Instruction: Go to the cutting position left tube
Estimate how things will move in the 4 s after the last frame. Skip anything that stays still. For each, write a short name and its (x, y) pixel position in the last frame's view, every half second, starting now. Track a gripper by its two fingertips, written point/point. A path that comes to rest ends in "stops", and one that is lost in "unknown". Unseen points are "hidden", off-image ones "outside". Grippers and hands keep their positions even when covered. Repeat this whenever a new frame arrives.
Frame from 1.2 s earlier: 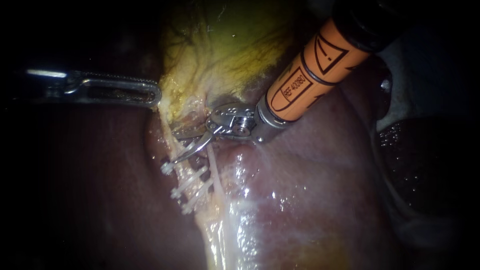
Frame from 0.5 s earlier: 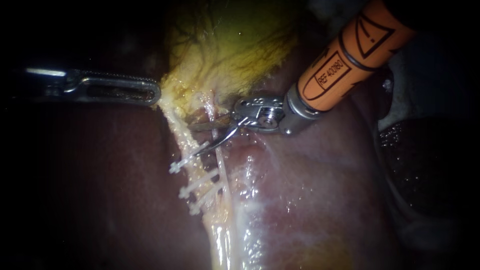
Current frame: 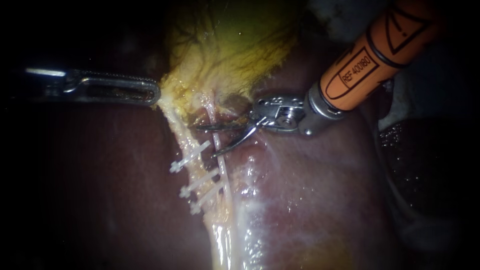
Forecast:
right gripper: (196, 127)/(209, 157) (196, 149)/(212, 180) (195, 159)/(209, 184) (202, 163)/(205, 183) (195, 157)/(199, 172) (172, 170)/(188, 188) (155, 181)/(179, 200) (150, 181)/(176, 202) (151, 176)/(177, 199)

